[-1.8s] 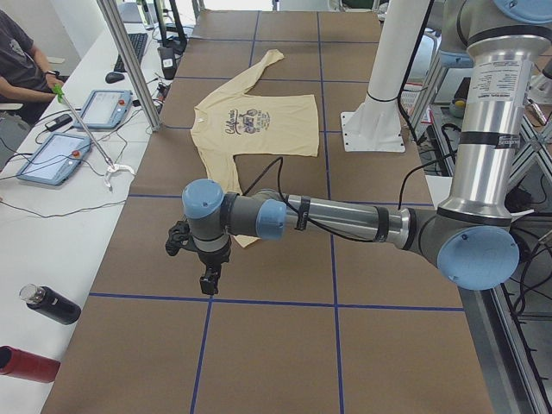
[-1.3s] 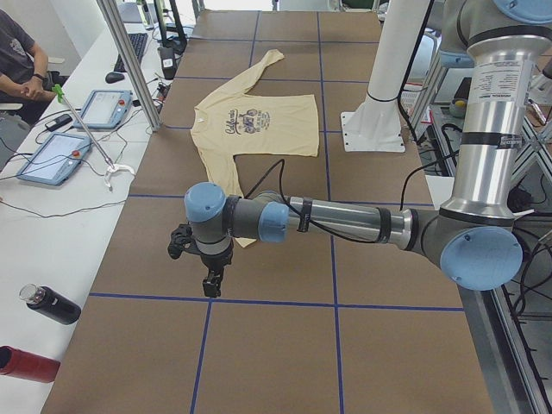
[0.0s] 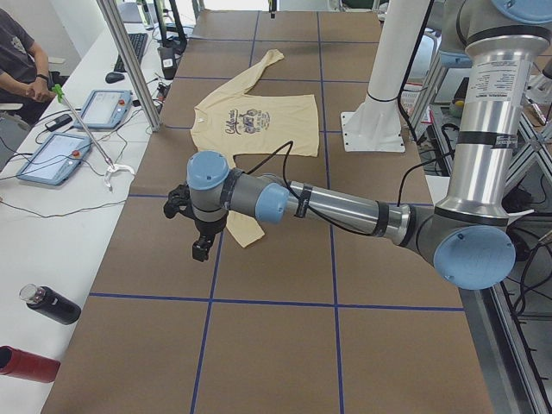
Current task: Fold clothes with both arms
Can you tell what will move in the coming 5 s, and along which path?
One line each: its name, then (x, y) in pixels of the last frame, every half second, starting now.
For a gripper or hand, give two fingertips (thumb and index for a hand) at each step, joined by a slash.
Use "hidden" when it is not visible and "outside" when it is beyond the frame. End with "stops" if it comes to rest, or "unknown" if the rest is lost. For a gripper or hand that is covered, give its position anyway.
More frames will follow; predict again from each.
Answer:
robot's left gripper: (204, 258)/(219, 232) (201, 245)/(217, 220) stops
robot's right gripper: (273, 18)/(271, 12) (273, 34)/(270, 29) (276, 48)/(272, 42) (278, 52)/(274, 46) (277, 54)/(273, 48) (276, 56)/(272, 49) (278, 56)/(275, 49) (279, 57)/(276, 51) (279, 58)/(277, 54) (278, 54)/(277, 54) (277, 52)/(277, 52)

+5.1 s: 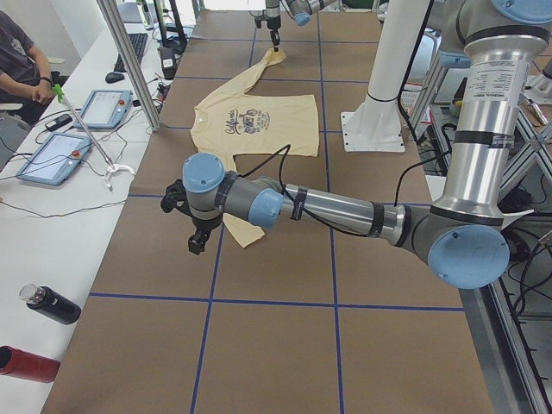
human hand on the left: (43, 91)/(47, 97) (46, 91)/(49, 96) (48, 91)/(52, 96) (50, 91)/(55, 96) (52, 92)/(57, 97) (55, 93)/(60, 97) (57, 93)/(62, 96) (58, 91)/(63, 94) stops
human hand on the right: (38, 91)/(39, 100) (40, 91)/(41, 99) (42, 91)/(44, 99) (45, 90)/(47, 97) (49, 89)/(53, 94) (53, 88)/(58, 91) (57, 87)/(62, 89) (60, 86)/(65, 88) stops
robot's left gripper: (201, 249)/(217, 223) (200, 247)/(216, 221) (200, 249)/(215, 223) (200, 252)/(216, 226) (201, 256)/(216, 229) (201, 257)/(216, 231) (200, 257)/(215, 231) (200, 258)/(215, 232) (198, 257)/(213, 230) (196, 255)/(211, 229) (200, 236)/(209, 210)
robot's right gripper: (276, 52)/(276, 52) (267, 53)/(267, 53) (253, 52)/(253, 52) (228, 54)/(228, 54) (210, 75)/(210, 75) (212, 96)/(212, 96) (216, 114)/(216, 114) (216, 126)/(216, 126) (212, 128)/(212, 127) (208, 128)/(212, 121) (212, 121)/(217, 113)

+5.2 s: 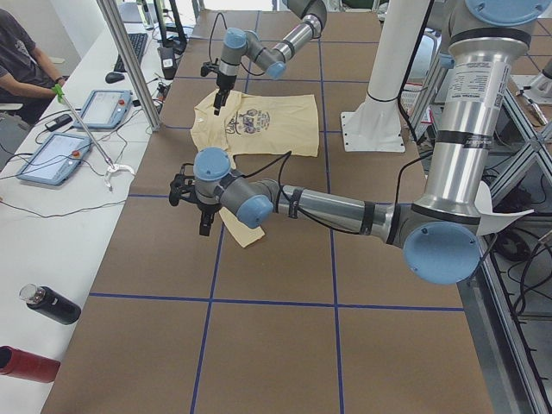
human hand on the left: (59, 91)/(65, 93) (59, 89)/(65, 90) (60, 86)/(66, 88) (59, 89)/(65, 90) (57, 95)/(62, 98) (56, 95)/(62, 99) (56, 95)/(61, 99) (57, 93)/(63, 96) (59, 81)/(66, 84) (61, 68)/(68, 72) (60, 82)/(66, 85)
human hand on the right: (61, 85)/(66, 88) (62, 84)/(67, 86) (63, 83)/(68, 85) (64, 81)/(69, 83) (64, 80)/(69, 83) (66, 78)/(71, 81) (68, 77)/(73, 80) (62, 78)/(68, 81) (61, 73)/(68, 78) (60, 69)/(67, 74) (62, 74)/(68, 78)
robot's left gripper: (206, 231)/(212, 205) (231, 230)/(232, 207) (245, 239)/(244, 218) (247, 246)/(247, 227) (248, 246)/(247, 231) (249, 248)/(249, 234) (249, 247)/(249, 235) (249, 246)/(249, 235) (250, 246)/(249, 234) (250, 244)/(250, 237) (251, 239)/(251, 238)
robot's right gripper: (217, 115)/(223, 106) (230, 94)/(235, 85) (244, 72)/(246, 62) (247, 67)/(248, 57) stops

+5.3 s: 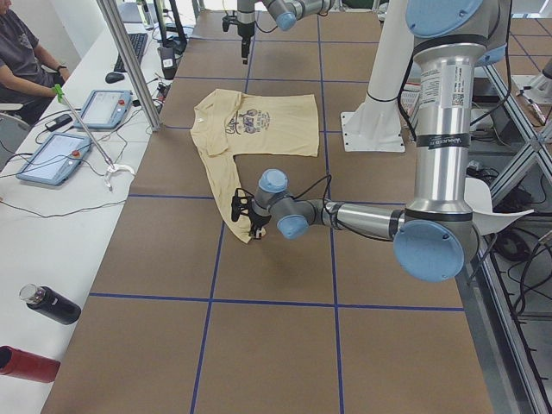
yellow long-sleeved printed shirt: (246, 138) (246, 136) (247, 135) (247, 132) (248, 128) stops
robot's left gripper: (251, 234)/(251, 234) (257, 211)/(257, 210) (246, 175)/(246, 175) (231, 132)/(231, 132) (228, 90)/(228, 90) (224, 67)/(224, 66) (224, 65)/(224, 64) (227, 79)/(227, 78) (234, 87)/(234, 87) (242, 90)/(242, 89) (241, 90)/(241, 90)
robot's right gripper: (246, 64)/(247, 55) (248, 61)/(250, 52) (256, 55)/(257, 45) (265, 51)/(265, 41) stops

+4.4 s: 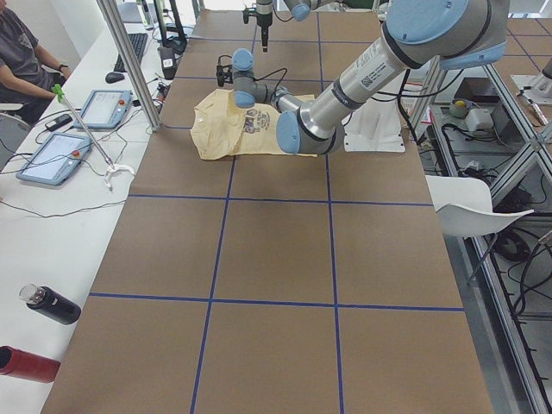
robot's left gripper: (241, 89)/(241, 89) (242, 90)/(241, 90) (242, 93)/(242, 84) (241, 99)/(242, 80) (241, 112)/(242, 92) (247, 119)/(246, 98) (253, 118)/(253, 97) stops
robot's right gripper: (266, 52)/(266, 42) (266, 52)/(266, 42) (265, 52)/(265, 42) (263, 54)/(264, 44) (264, 55)/(265, 47) (277, 71)/(280, 65) (297, 89)/(298, 83) (309, 98)/(308, 90) (312, 99)/(311, 92) (313, 100)/(313, 96) (313, 99)/(313, 96)

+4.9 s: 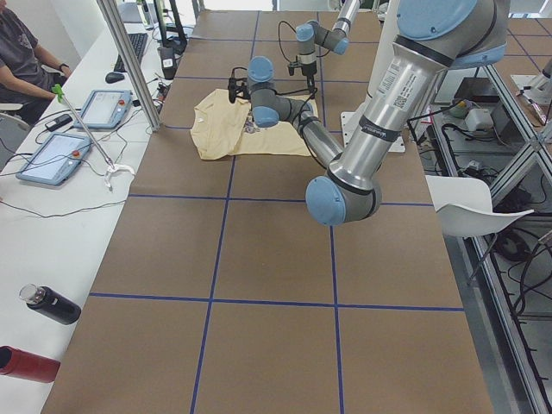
robot's left gripper: (254, 119)/(254, 98) (254, 119)/(254, 98) (255, 119)/(255, 99) (274, 129)/(273, 109) (301, 144)/(298, 127) (309, 153)/(306, 137) (312, 156)/(309, 141) (313, 156)/(311, 144) (314, 157)/(312, 146) (314, 158)/(312, 148) (314, 152)/(314, 152)
robot's right gripper: (313, 99)/(313, 96) (312, 98)/(312, 96) (312, 97)/(312, 97) (311, 96)/(311, 96) (310, 94)/(310, 94) (309, 94)/(309, 93) stops

